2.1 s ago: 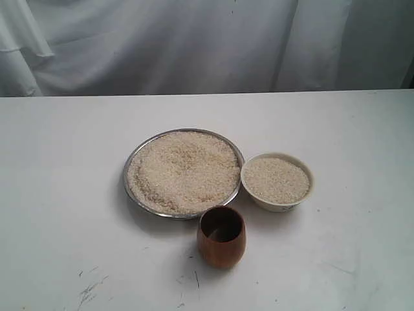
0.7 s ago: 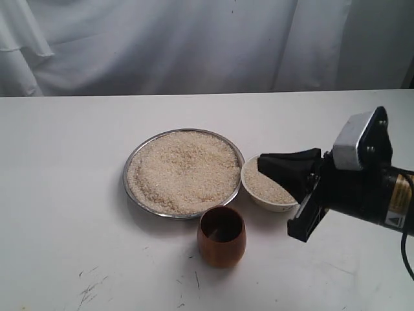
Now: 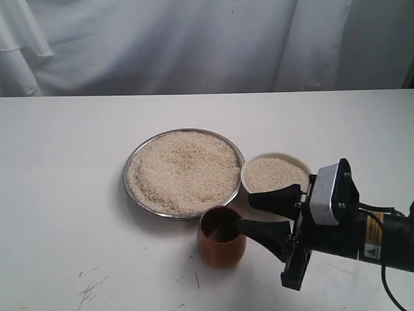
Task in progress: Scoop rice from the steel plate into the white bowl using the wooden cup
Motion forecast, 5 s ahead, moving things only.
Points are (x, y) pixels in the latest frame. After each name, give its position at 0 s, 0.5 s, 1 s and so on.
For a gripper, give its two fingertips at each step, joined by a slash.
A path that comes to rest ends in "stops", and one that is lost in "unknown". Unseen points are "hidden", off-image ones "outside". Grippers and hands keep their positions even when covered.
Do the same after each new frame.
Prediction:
wooden cup: (221, 236) (221, 236) (221, 236) (221, 236) (221, 236) (221, 236) (222, 233) (219, 229) (216, 180) (213, 118) (204, 100)
robot's right gripper: (239, 224)/(251, 199) (233, 243)/(254, 191) (232, 255)/(253, 200) (238, 253)/(254, 202) (240, 250)/(250, 199) (224, 258)/(237, 206) (212, 254)/(227, 204) (207, 241)/(221, 204) (208, 201)/(228, 169) (188, 119)/(209, 90) (184, 113)/(206, 83)

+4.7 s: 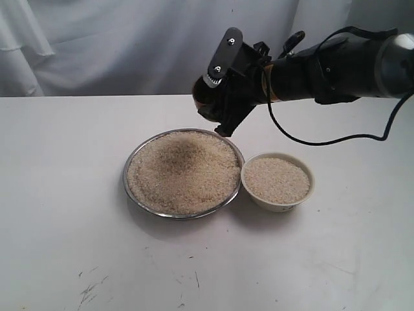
wooden cup: (212, 98) (199, 102) (214, 104) (231, 106) (211, 132) (203, 154) (201, 158) (197, 158) (195, 157) (193, 158) (191, 160)
robot's right gripper: (201, 112)/(218, 77) (180, 114)/(203, 86) (212, 82)/(245, 67) (221, 121)/(241, 87) (201, 147)/(208, 111) (199, 173)/(201, 138) (191, 175)/(194, 140) (184, 171)/(190, 136) (182, 170)/(188, 136) (173, 174)/(181, 140) (177, 185)/(182, 145)

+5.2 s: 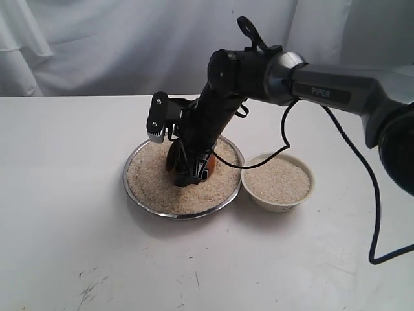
wooden cup: (191, 160) (192, 159) (192, 158) (192, 158) (192, 157) (192, 157) (193, 154) (196, 143) (198, 132) (199, 125) (193, 137)
robot's right gripper: (180, 183)/(185, 143) (183, 173)/(191, 136) (186, 168)/(198, 136) (179, 179)/(192, 149) (177, 174)/(192, 145) (177, 184)/(194, 155) (180, 186)/(193, 162) (188, 159)/(199, 130) (221, 143)/(219, 108) (208, 135)/(193, 102) (193, 143)/(169, 118)

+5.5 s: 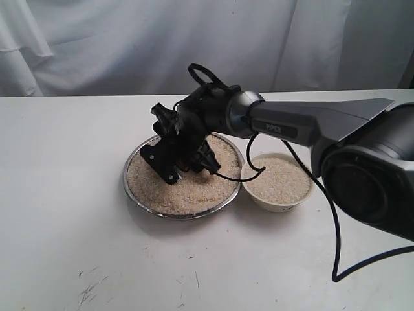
wooden cup: (187, 149) (185, 146) (184, 143) (206, 117) (274, 124) (295, 129) (299, 128) (298, 126) (292, 124) (285, 122) (286, 111)
robot's right gripper: (190, 166)/(166, 140) (186, 177)/(173, 145) (183, 163)/(177, 129) (209, 140)/(204, 103) (278, 149)/(272, 111) (304, 153)/(294, 114) (314, 152)/(297, 115) (310, 144)/(285, 111) (306, 139)/(277, 112) (301, 133)/(268, 110) (304, 114)/(269, 94)

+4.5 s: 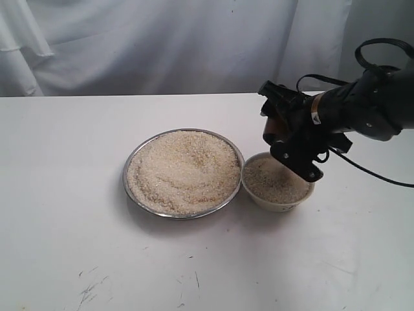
wooden cup: (285, 122) (286, 111) (283, 106) (261, 113) (207, 118) (191, 139) (186, 140) (182, 152) (179, 161) (186, 128) (248, 104)
robot's right gripper: (301, 133)/(268, 110) (304, 114)/(269, 94) (304, 104)/(267, 86) (270, 144)/(251, 107) (211, 137)/(190, 103) (207, 152)/(180, 126) (206, 164)/(179, 140) (194, 169)/(168, 145) (174, 190)/(151, 159) (184, 155)/(177, 120) (252, 134)/(239, 98)

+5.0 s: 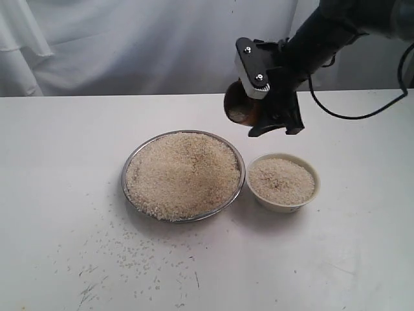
wooden cup: (248, 104) (287, 130) (300, 122) (302, 124) (300, 123) (299, 122) (299, 123) (294, 125) (286, 115) (271, 65) (259, 103)
robot's right gripper: (252, 134)/(239, 98) (296, 153)/(278, 119) (317, 139)/(293, 107) (318, 150)/(287, 121) (313, 138)/(278, 114) (317, 131)/(279, 111) (322, 127)/(283, 109) (317, 125)/(276, 109) (301, 136)/(276, 102) (257, 93)/(278, 60) (229, 131)/(240, 102)

